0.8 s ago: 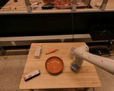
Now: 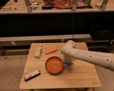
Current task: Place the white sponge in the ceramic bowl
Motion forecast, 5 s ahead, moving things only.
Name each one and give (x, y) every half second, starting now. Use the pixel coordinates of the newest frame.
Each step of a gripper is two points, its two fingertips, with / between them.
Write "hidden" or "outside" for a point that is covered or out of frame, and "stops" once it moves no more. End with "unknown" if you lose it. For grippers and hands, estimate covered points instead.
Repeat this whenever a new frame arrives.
blue-grey sponge: (67, 65) (63, 64) (59, 64) (57, 64) (56, 64) (56, 64) (56, 65) stops
robot's right gripper: (68, 64)/(67, 64) (62, 64)/(61, 64) (60, 63)/(59, 63) (58, 63)/(57, 63) (57, 64)/(57, 64) (57, 64)/(56, 64) (56, 64)/(56, 64) (56, 64)/(55, 64) (56, 64)/(55, 65) stops

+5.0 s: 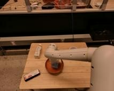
robot's right gripper: (56, 65)/(54, 65) (57, 65)/(54, 65) (57, 65)/(54, 65) (58, 65)/(54, 65) (58, 64)/(53, 65) (59, 64)/(53, 65) (59, 64)/(52, 66) (60, 64)/(52, 66) (60, 64)/(52, 66) (61, 63)/(51, 66) (60, 64)/(52, 66)

